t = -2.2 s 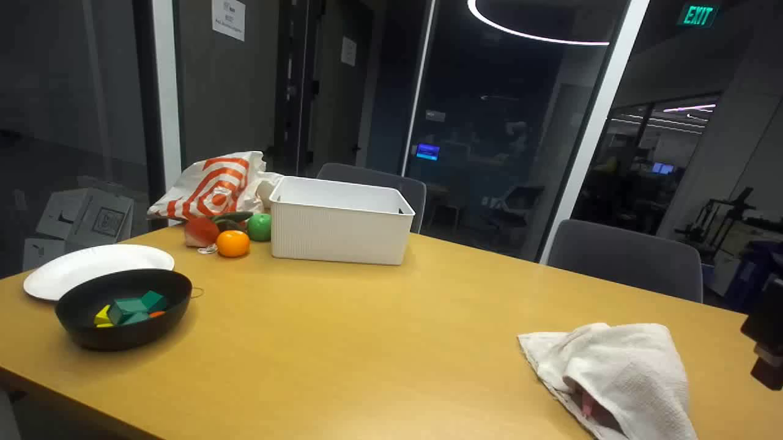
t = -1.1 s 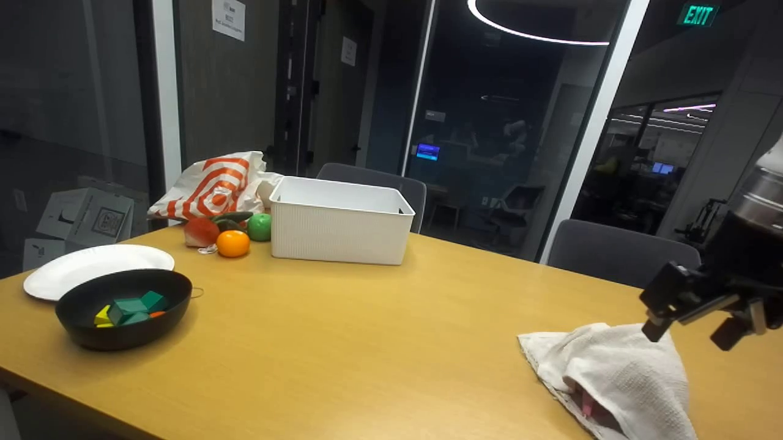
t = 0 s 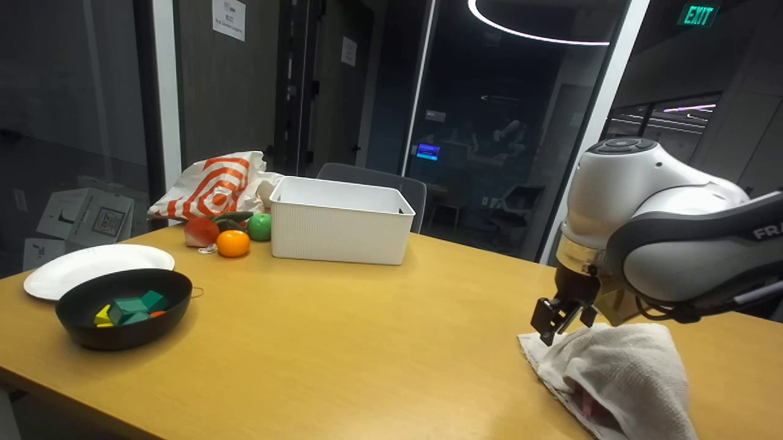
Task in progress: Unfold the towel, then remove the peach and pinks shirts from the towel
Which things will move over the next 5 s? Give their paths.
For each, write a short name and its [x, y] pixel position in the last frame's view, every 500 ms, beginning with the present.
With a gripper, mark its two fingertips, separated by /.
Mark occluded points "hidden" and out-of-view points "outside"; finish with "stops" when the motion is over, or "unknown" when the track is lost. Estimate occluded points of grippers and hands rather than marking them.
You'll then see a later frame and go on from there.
white towel: [618, 381] [618, 381] [618, 381] [619, 381] [624, 380] [637, 383] [645, 390] stops
pink shirt: [611, 375] [611, 375] [611, 375] [611, 375] [613, 375] [622, 373] [633, 373] stops
gripper: [583, 323]/[546, 341] [591, 332]/[555, 347] [583, 341]/[560, 351] [570, 341]/[568, 342] [585, 320]/[580, 322] [667, 301]/[662, 303] outside [770, 368]/[727, 373] [683, 348]/[619, 338] [679, 334]/[617, 332] [717, 353]/[648, 353]

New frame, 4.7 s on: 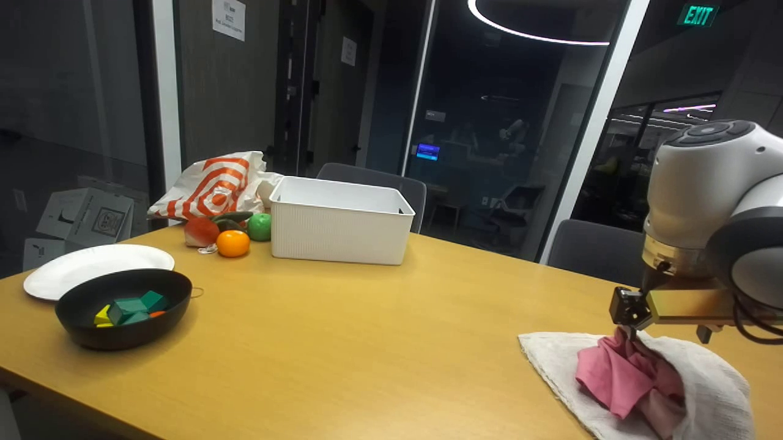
white towel: [645, 390] [645, 390] [648, 392] [650, 393] [653, 395] [663, 400] [677, 409] [685, 413] stops
pink shirt: [633, 373] [634, 373] [638, 373] [643, 373] [655, 373] [673, 380] [693, 392] [706, 400] stops
peach shirt: [653, 396] [653, 396] [658, 397] [663, 398] [670, 399] [684, 404] [703, 414] [714, 420] stops
gripper: [699, 337]/[633, 337] [730, 364]/[660, 365] [754, 363]/[687, 369] [739, 372]/[713, 374] [748, 379]/[741, 379] outside outside outside outside [774, 370]/[696, 345] [719, 378]/[651, 356]

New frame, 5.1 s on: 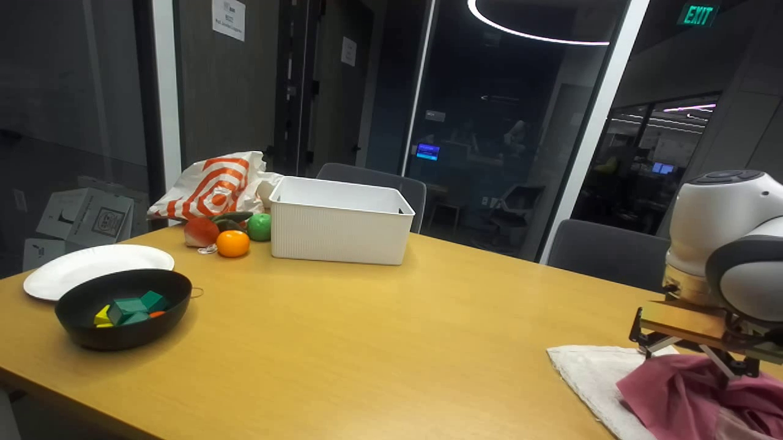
white towel: [685, 413] [685, 413] [675, 406] [664, 399] [647, 387] stops
pink shirt: [705, 400] [706, 401] [698, 381] [690, 360] [661, 314] [563, 244] [485, 250] [403, 310] [398, 314] stops
peach shirt: [714, 420] [714, 420] [701, 412] [686, 404] [669, 392] stops
gripper: [718, 384]/[650, 362] [718, 392]/[671, 379] [695, 391]/[687, 389] [669, 351]/[665, 349] [637, 254]/[633, 252] [584, 181]/[581, 179] [488, 194]/[485, 191] [421, 238]/[399, 217] [535, 251]/[500, 223] [625, 315]/[577, 288] [669, 380]/[610, 350]

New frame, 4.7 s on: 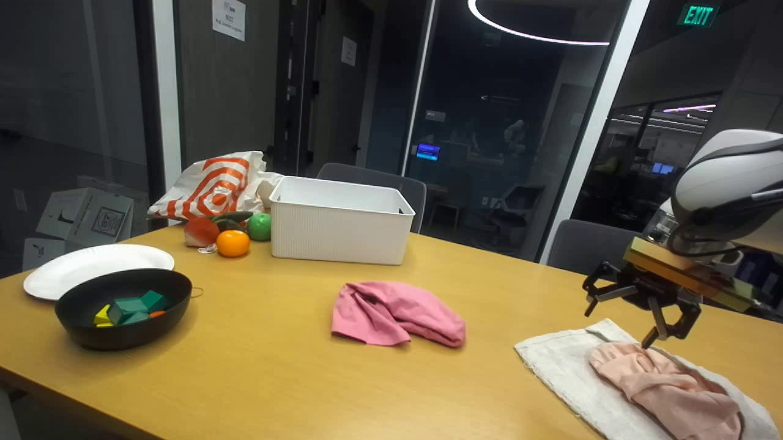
peach shirt: [668, 390] [668, 390] [670, 392] [672, 391] [677, 367] [632, 292] [565, 271] [496, 254] [455, 295] [469, 366] [446, 397]
gripper: [642, 345]/[589, 316] [696, 407]/[631, 376] [704, 435]/[655, 412] [687, 421]/[668, 412] [699, 342]/[684, 337] [659, 240]/[646, 234] [598, 188]/[589, 180] [528, 194]/[520, 185] [485, 260]/[477, 249] [508, 356]/[499, 341] [553, 338]/[528, 297]

